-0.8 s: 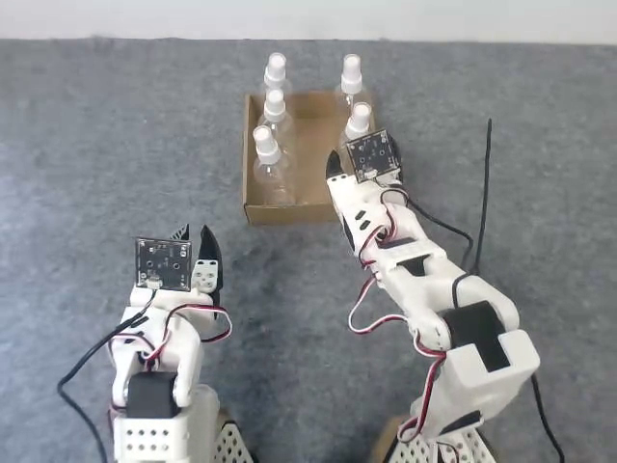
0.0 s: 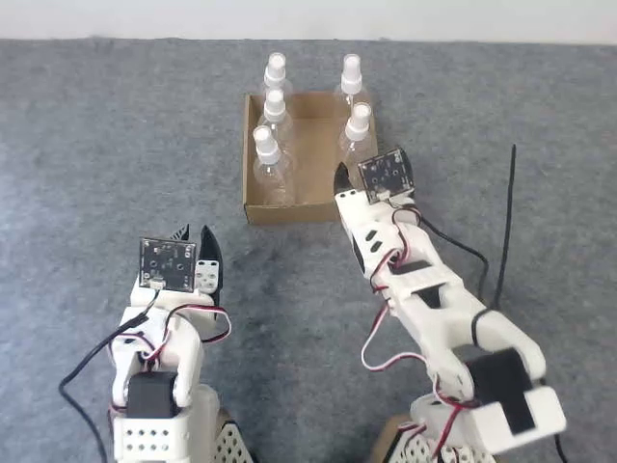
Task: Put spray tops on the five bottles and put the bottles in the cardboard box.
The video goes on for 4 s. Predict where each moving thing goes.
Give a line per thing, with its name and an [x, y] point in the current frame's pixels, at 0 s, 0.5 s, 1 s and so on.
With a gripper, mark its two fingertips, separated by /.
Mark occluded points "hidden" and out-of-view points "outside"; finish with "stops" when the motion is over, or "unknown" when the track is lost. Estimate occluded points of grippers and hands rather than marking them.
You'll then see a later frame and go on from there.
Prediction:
left gripper: [189, 224]/[204, 225] [189, 223]/[205, 224] [190, 222]/[205, 223] [190, 221]/[205, 222] [190, 221]/[205, 222] [193, 229]/[208, 230] [198, 261]/[212, 262] [193, 288]/[205, 289] [189, 290]/[202, 290]
right gripper: [341, 162]/[399, 147] [349, 177]/[389, 166] [356, 191]/[379, 185] [370, 204]/[382, 202] [393, 215]/[405, 214] [399, 259]/[412, 257] [416, 307]/[428, 306] [422, 316]/[433, 315] [420, 316]/[432, 315]

